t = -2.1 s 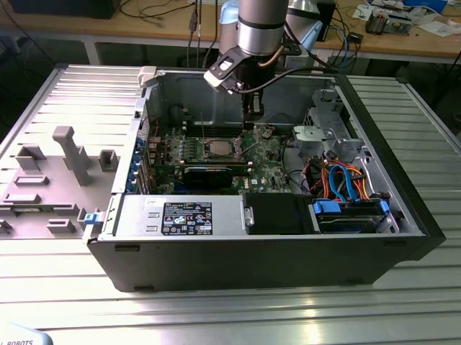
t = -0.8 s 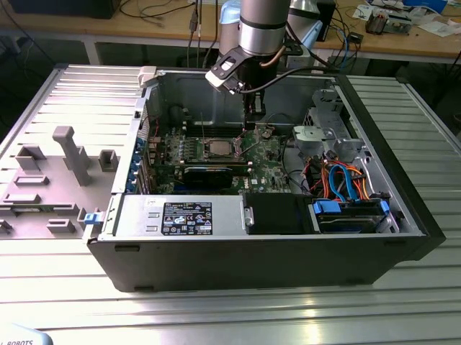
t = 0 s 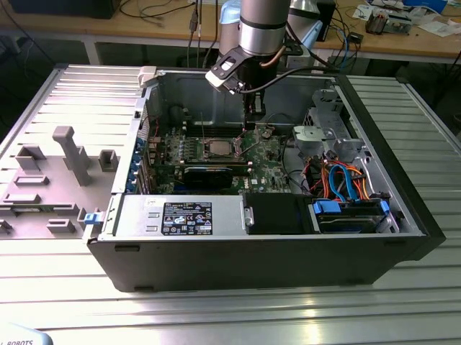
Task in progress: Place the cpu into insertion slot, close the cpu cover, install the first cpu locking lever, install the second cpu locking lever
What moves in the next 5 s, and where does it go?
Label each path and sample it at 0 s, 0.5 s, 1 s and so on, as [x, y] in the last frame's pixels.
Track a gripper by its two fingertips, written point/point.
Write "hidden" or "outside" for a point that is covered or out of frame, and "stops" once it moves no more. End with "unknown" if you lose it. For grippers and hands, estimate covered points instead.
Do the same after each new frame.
gripper: [249, 129]/[249, 128] [250, 129]/[250, 128] [251, 129]/[251, 128] [257, 129]/[257, 129] [259, 129]/[259, 129] [259, 129]/[259, 129] [259, 129]/[259, 129] [261, 129]/[261, 129] [263, 129]/[263, 129] [266, 129]/[266, 129] [268, 130]/[268, 130]

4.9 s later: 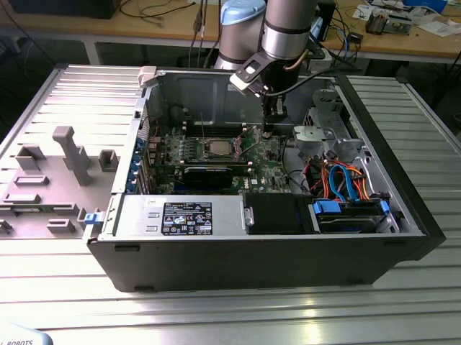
gripper: [268, 130]/[268, 130] [268, 132]/[268, 132] [267, 133]/[267, 133] [264, 133]/[264, 133] [260, 133]/[260, 133] [258, 133]/[258, 133] [257, 133]/[257, 133] [256, 133]/[256, 133] [255, 133]/[255, 133] stops

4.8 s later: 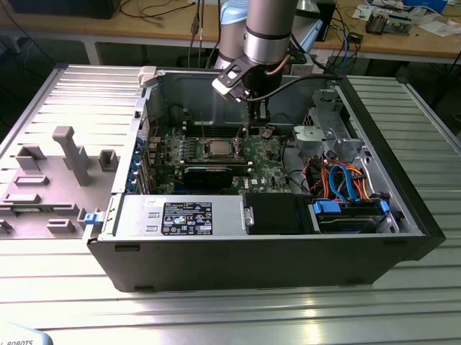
metal CPU socket cover: [242, 137] [241, 137] [239, 137] [238, 137] [236, 137] [235, 137] [230, 140] [226, 143] [221, 147] stops
gripper: [253, 133]/[253, 133] [251, 133]/[251, 133] [249, 133]/[249, 133] [248, 133]/[248, 133] [246, 133]/[246, 133] [245, 133]/[245, 133] [245, 133]/[245, 133] [244, 133]/[244, 133] [239, 134]/[239, 133] stops

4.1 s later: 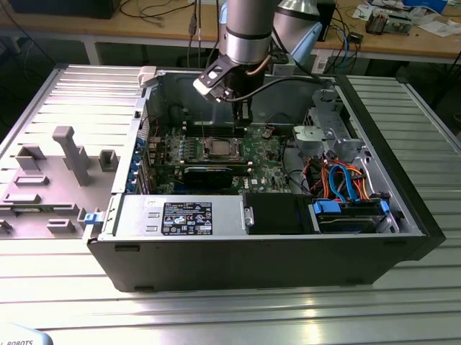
gripper: [238, 134]/[238, 134] [237, 134]/[237, 134] [237, 134]/[237, 134] [234, 135]/[234, 135] [230, 136]/[230, 136] [217, 141]/[217, 141] [215, 142]/[215, 141] [213, 144]/[213, 144] stops

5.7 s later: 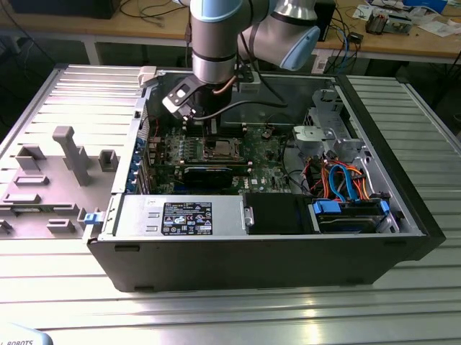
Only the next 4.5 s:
gripper: [211, 146]/[211, 146] [210, 146]/[210, 146] [210, 147]/[210, 147] [210, 148]/[210, 148] [210, 147]/[210, 146] [215, 147]/[215, 146] [220, 147]/[220, 147] stops

